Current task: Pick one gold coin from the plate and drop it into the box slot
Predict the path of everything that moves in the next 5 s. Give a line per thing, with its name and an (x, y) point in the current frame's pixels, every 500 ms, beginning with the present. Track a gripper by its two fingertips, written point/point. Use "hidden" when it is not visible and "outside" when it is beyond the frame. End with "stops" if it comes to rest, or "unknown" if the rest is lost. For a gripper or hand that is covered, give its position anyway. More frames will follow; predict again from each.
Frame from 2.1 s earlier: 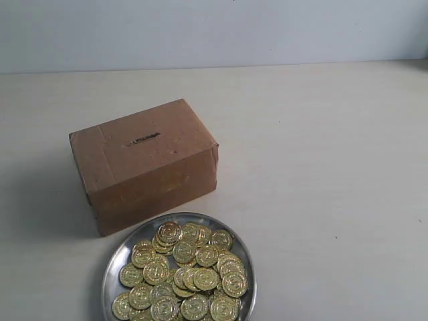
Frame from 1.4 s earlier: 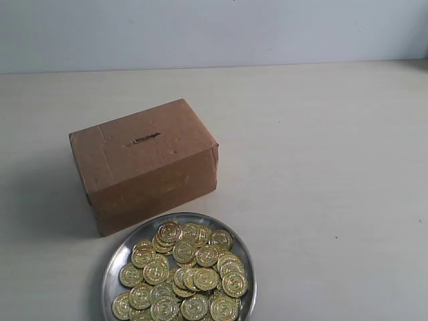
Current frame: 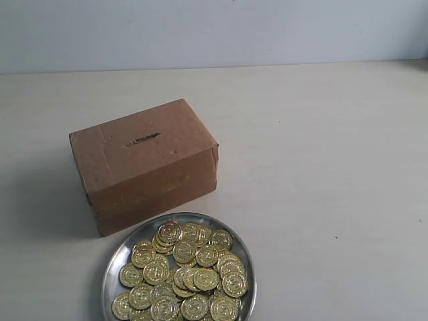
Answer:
robot's right gripper: outside outside outside (326, 12)/(326, 12) (254, 105)/(254, 105) (220, 165)/(220, 164) (193, 261)/(193, 261) (192, 306)/(192, 270) (200, 305)/(208, 264) (230, 302)/(233, 260) (227, 301)/(230, 260)

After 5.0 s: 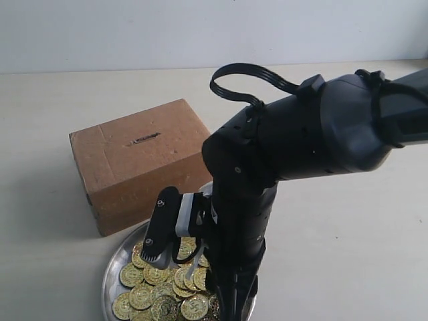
robot's right gripper: (227, 301)/(230, 260) (219, 305)/(225, 264) outside/(225, 280) outside/(215, 283) outside/(216, 287) outside/(218, 288) outside/(219, 290) outside/(218, 291) outside/(218, 296) outside/(217, 288) outside/(212, 292)

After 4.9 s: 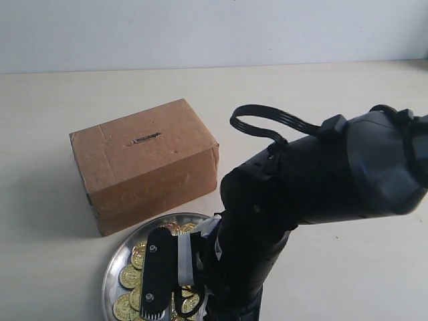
robot's left gripper: outside outside outside outside outside outside (34, 179)/(51, 164) (116, 245)/(129, 228) (133, 241)/(147, 218) (145, 241)/(157, 227) (149, 237)/(153, 232)
robot's right gripper: outside/(213, 294) outside/(217, 293) outside/(216, 296) outside/(214, 293) (157, 286)/(163, 249) (155, 293)/(161, 256) (148, 277)/(155, 237) (142, 267)/(149, 228) (139, 262)/(146, 223) (136, 259)/(145, 220) (134, 255)/(143, 217)

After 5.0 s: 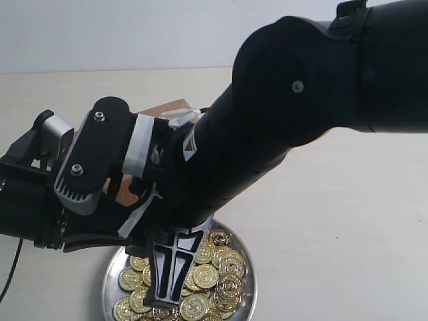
gold coin: hidden hidden hidden hidden (123, 110) (138, 125) (144, 128) (150, 131) stops
robot's left gripper: (149, 237)/(153, 232) (152, 232)/(152, 232) (153, 225)/(154, 224) (123, 96)/(123, 97) (126, 107)/(127, 108) (137, 125)/(138, 126) (148, 122)/(148, 123) (155, 133)/(155, 134) (151, 131)/(152, 132) stops
robot's right gripper: (134, 255)/(143, 217) (129, 259)/(142, 206) (152, 250)/(176, 169) (198, 316)/(247, 234) outside/(257, 262) (240, 301)/(241, 300) stops

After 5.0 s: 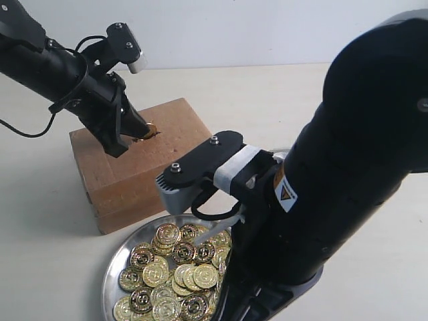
robot's left gripper: (149, 133)/(150, 134) (146, 125)/(153, 141) (134, 104)/(134, 105) (88, 47)/(88, 47) (27, 101)/(27, 101) outside stops
robot's right gripper: (239, 300)/(239, 299) (239, 300)/(239, 299) (202, 258)/(202, 257) (162, 54)/(162, 54) (206, 11)/(206, 11) outside stops

